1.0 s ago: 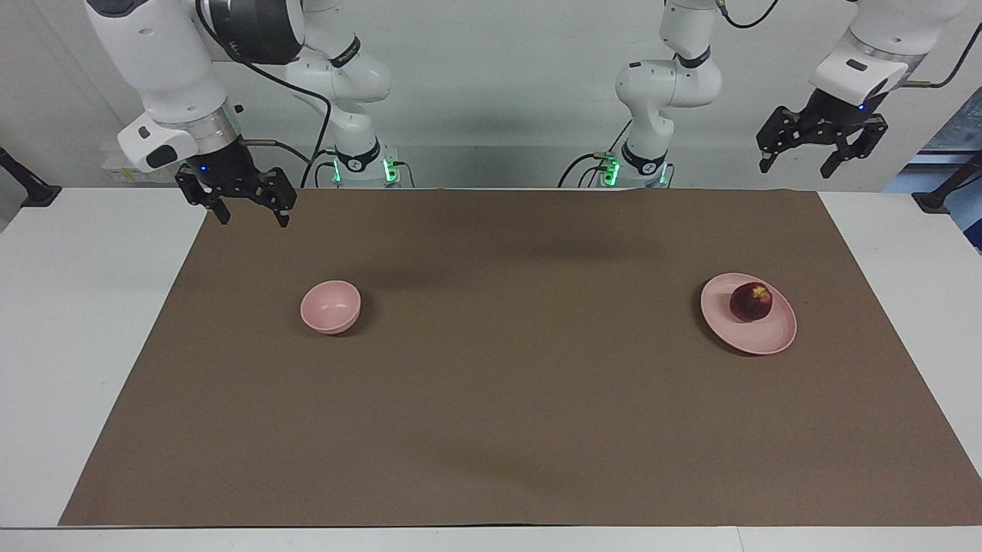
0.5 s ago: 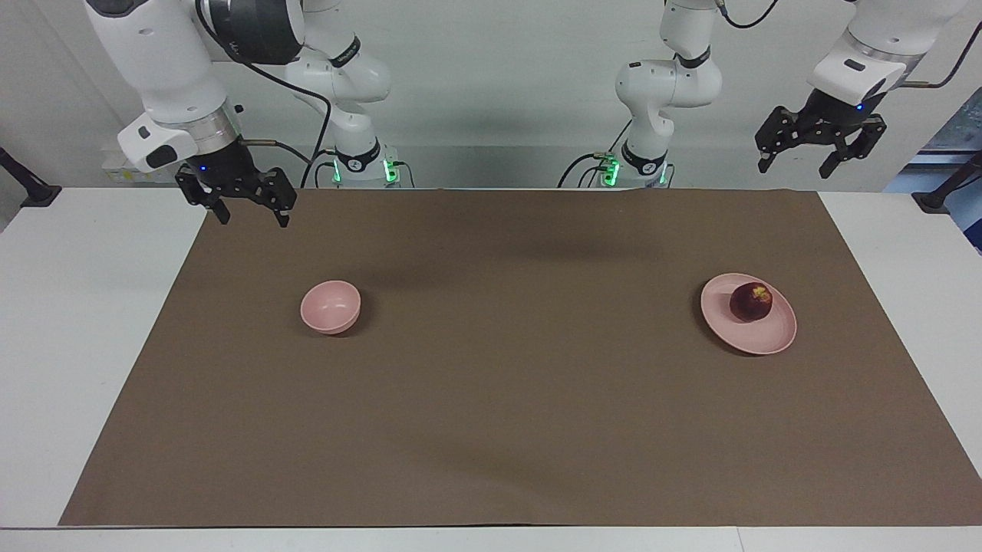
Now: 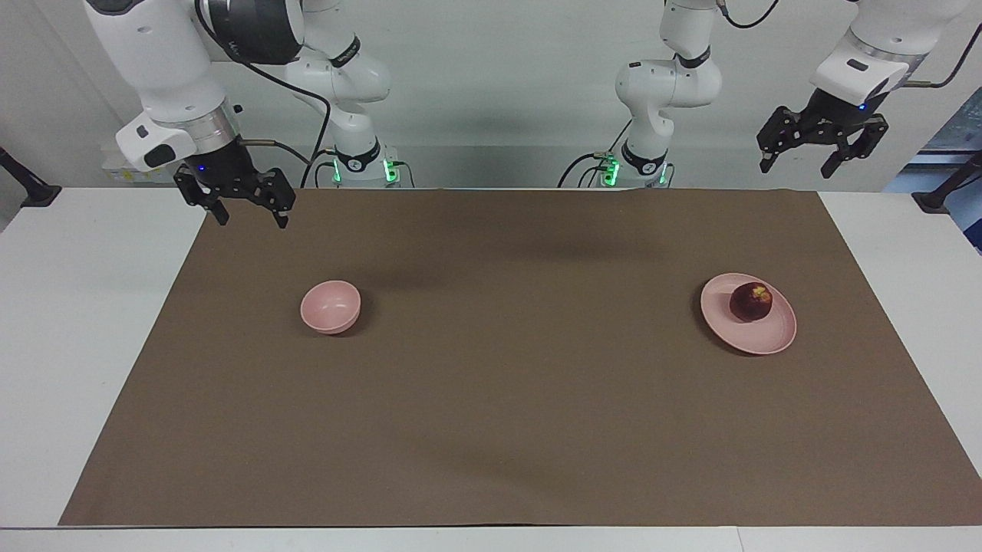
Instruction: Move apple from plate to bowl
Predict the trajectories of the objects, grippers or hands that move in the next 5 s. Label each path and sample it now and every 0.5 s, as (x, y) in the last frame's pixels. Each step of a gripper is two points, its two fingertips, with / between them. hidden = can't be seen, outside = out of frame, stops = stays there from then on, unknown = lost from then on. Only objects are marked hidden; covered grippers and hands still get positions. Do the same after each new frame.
dark red apple: (750, 301) (750, 301) (750, 301) (750, 301) (750, 301) (749, 301) (737, 299) (698, 285) (626, 271) (585, 257) (577, 256)
robot's left gripper: (767, 169)/(824, 173) (767, 169)/(824, 173) (768, 176)/(824, 180) (742, 231)/(792, 234) (741, 270)/(785, 270) (733, 299)/(773, 298) (734, 302)/(761, 301) (695, 280)/(720, 283) (621, 265)/(639, 273) (577, 251)/(594, 262) (570, 251)/(587, 262)
robot's right gripper: (227, 221)/(282, 224) (232, 223)/(286, 227) (268, 239)/(317, 244) (328, 251)/(371, 258) (405, 268)/(438, 282) (467, 282)/(489, 305) (514, 277)/(531, 304) (557, 263)/(568, 293) (567, 256)/(578, 287) (571, 253)/(583, 282) (575, 257)/(585, 280)

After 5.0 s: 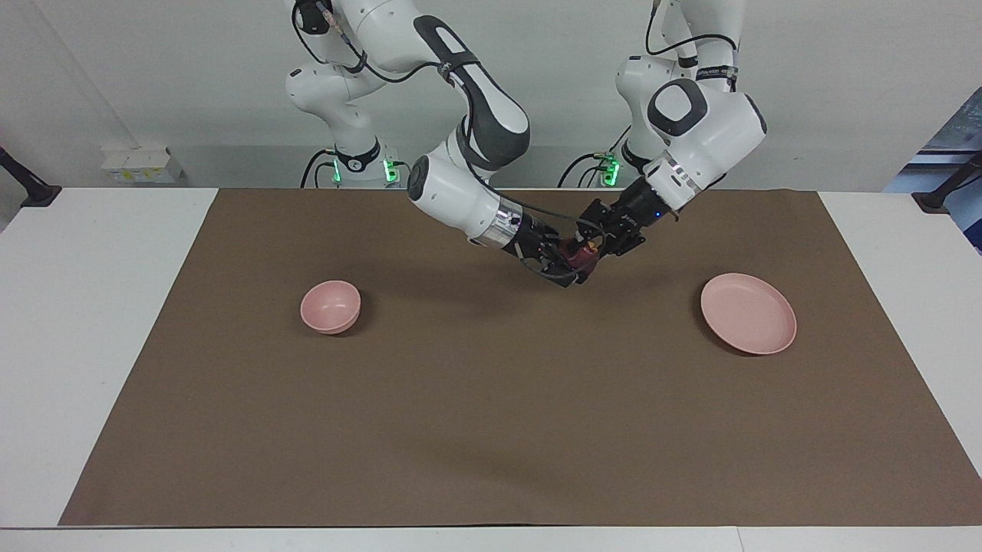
dark red apple: (577, 256) (573, 255) (531, 247) (472, 253) (395, 272) (327, 290) (327, 308) stops
robot's left gripper: (570, 252)/(587, 262) (588, 250)/(618, 268) (624, 264)/(665, 278) (697, 247)/(752, 257) (770, 193)/(832, 200) (779, 172)/(839, 178) (789, 171)/(845, 177) (788, 174)/(844, 180) stops
robot's right gripper: (575, 257)/(585, 280) (575, 258)/(584, 279) (529, 253)/(543, 271) (467, 256)/(486, 273) (381, 275)/(407, 289) (318, 293)/(347, 303) (317, 311)/(344, 319) (297, 297)/(339, 306) (259, 273)/(311, 274) (227, 214)/(282, 217) (229, 212)/(283, 215)

